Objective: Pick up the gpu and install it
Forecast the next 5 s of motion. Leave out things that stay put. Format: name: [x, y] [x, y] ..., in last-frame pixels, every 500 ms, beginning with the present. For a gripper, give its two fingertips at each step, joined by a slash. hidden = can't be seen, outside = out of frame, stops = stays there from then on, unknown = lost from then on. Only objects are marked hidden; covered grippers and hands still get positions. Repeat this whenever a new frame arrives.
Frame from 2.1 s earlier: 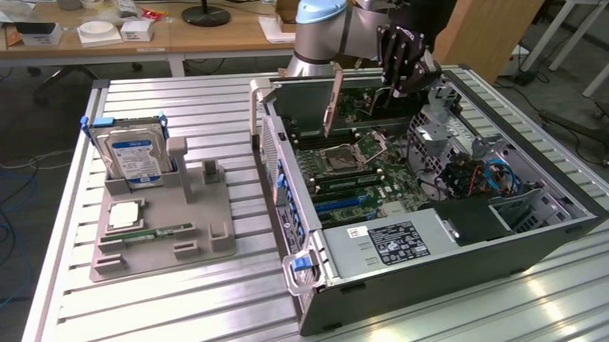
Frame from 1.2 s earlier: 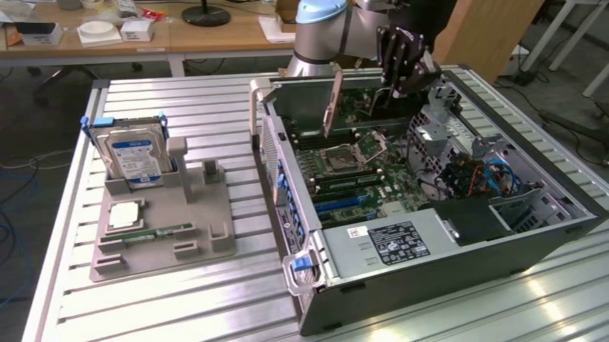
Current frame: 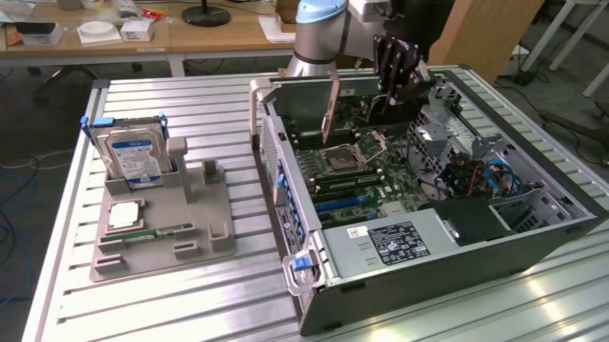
graphics card with metal bracket: [372, 111] [369, 113] [367, 115] [364, 118] [364, 122] [363, 126] [361, 129] [360, 133] [360, 137] stops
gripper: [383, 106]/[388, 112] [381, 107]/[385, 113] [375, 109]/[379, 115] [374, 112]/[379, 119] [375, 117]/[380, 123] [374, 121]/[378, 127] [370, 124]/[374, 130] [369, 127]/[373, 134] [370, 131]/[374, 138] stops

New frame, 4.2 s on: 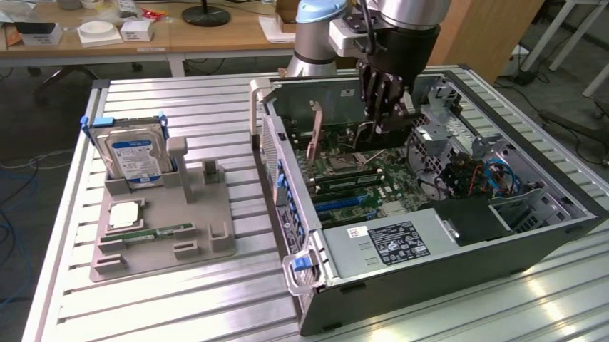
graphics card with metal bracket: [361, 139] [360, 140] [360, 140] [360, 141] [360, 142] [360, 142] [360, 142] [360, 142] [359, 144] [358, 147] [357, 151]
gripper: [370, 132]/[374, 139] [370, 133]/[374, 140] [370, 134]/[374, 141] [369, 135]/[373, 142] [369, 135]/[373, 142] [368, 135]/[373, 142] [368, 135]/[373, 142] [368, 135]/[373, 142] [369, 136]/[373, 143] [368, 140]/[372, 147] [366, 144]/[370, 151]

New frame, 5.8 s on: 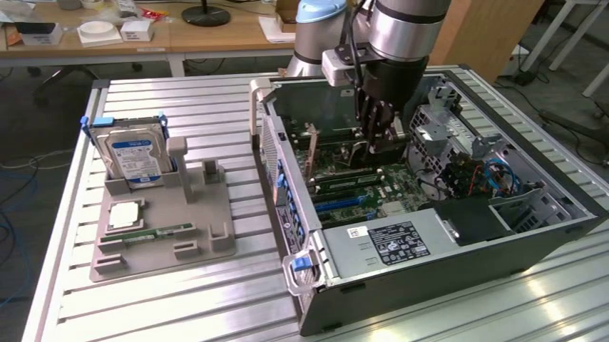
graphics card with metal bracket: [355, 157] [355, 160] [354, 164] [353, 167] [351, 170] [349, 173] [348, 176] [347, 177] stops
gripper: [365, 150]/[369, 158] [364, 154]/[368, 161] [364, 158]/[368, 166] [362, 162]/[365, 169] [360, 166]/[364, 173] [357, 169]/[361, 176] [356, 172]/[360, 179] stops

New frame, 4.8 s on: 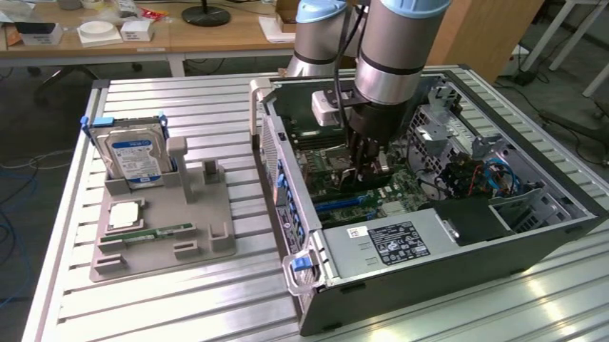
graphics card with metal bracket: [346, 181] [346, 182] [345, 183] [344, 184] [343, 186] [343, 187] [342, 188] [342, 190] stops
gripper: [355, 176]/[358, 183] [353, 177]/[357, 184] [353, 178]/[356, 186] [351, 180]/[355, 187] [351, 181]/[354, 188] [350, 182]/[354, 189] [349, 183]/[353, 191] [348, 185]/[352, 192] stops

